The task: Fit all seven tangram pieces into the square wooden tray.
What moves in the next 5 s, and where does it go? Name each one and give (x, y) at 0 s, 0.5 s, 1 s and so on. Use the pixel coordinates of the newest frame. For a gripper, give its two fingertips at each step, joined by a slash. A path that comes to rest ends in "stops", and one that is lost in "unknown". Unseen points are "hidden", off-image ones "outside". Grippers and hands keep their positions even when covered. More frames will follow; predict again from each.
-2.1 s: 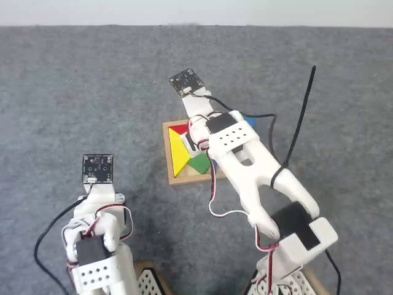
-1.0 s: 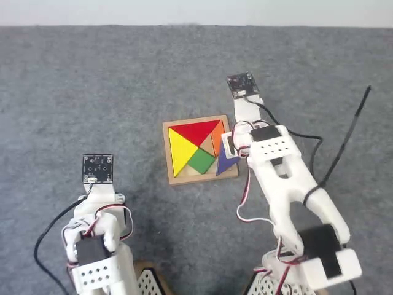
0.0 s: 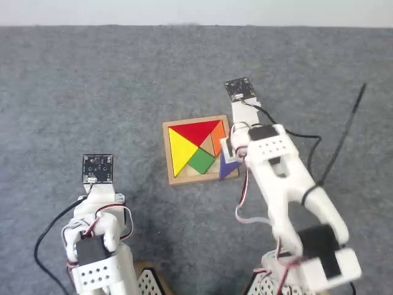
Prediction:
purple triangle piece: (228, 162) (228, 163) (229, 163) hidden hidden (221, 162) stops
right gripper: (233, 153)/(241, 151) (230, 166)/(238, 163) (228, 176)/(235, 172) (225, 173)/(232, 169) (219, 165)/(226, 162) (232, 155)/(239, 152) (227, 162)/(235, 159) (224, 161)/(232, 157) (232, 149)/(241, 144) (239, 136)/(250, 131) (245, 126)/(257, 120)

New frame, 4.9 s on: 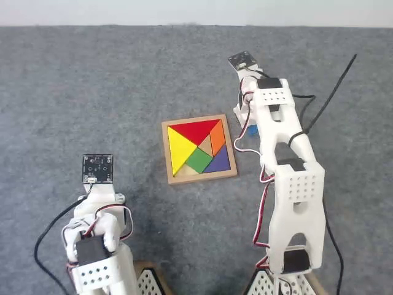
small blue triangle piece: (250, 125) (252, 126) (256, 127) (259, 127) stops
right gripper: (245, 126)/(257, 120) (247, 128)/(259, 122) (251, 130)/(262, 125) (246, 128)/(257, 123) (228, 128)/(241, 122) (252, 132)/(263, 122) (250, 130)/(261, 121) (248, 129)/(259, 120) (246, 128)/(257, 119) (249, 128)/(260, 119) (252, 129)/(262, 120)

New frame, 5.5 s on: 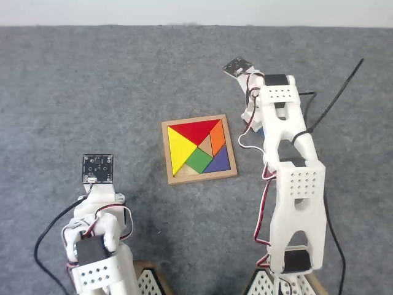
small blue triangle piece: (260, 126) (233, 127) hidden hidden hidden hidden hidden hidden (187, 165) (187, 170) (187, 170)
right gripper: (255, 129)/(264, 121) (227, 130)/(236, 122) (194, 158)/(200, 147) (185, 172)/(188, 160) (187, 172)/(189, 160) (188, 172)/(190, 160) (190, 168)/(193, 156) (192, 163)/(196, 151) (194, 159)/(198, 148) (195, 160)/(199, 151) (213, 164)/(220, 156)

